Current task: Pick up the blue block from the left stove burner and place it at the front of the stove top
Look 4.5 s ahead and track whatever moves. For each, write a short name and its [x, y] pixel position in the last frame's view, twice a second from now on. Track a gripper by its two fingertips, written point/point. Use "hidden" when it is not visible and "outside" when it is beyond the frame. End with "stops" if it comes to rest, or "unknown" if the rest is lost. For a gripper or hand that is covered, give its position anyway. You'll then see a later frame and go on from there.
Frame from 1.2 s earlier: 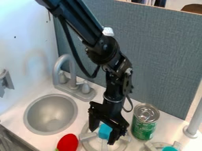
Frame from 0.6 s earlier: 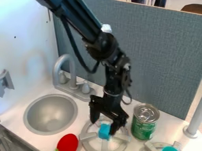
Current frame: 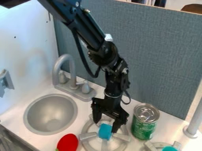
black robot gripper: [96, 123]/[114, 132] [96, 126]/[113, 135] [96, 127]/[109, 135] [95, 128]/[108, 136] [98, 130]/[111, 139] outside outside outside [131, 146]/[157, 150] outside

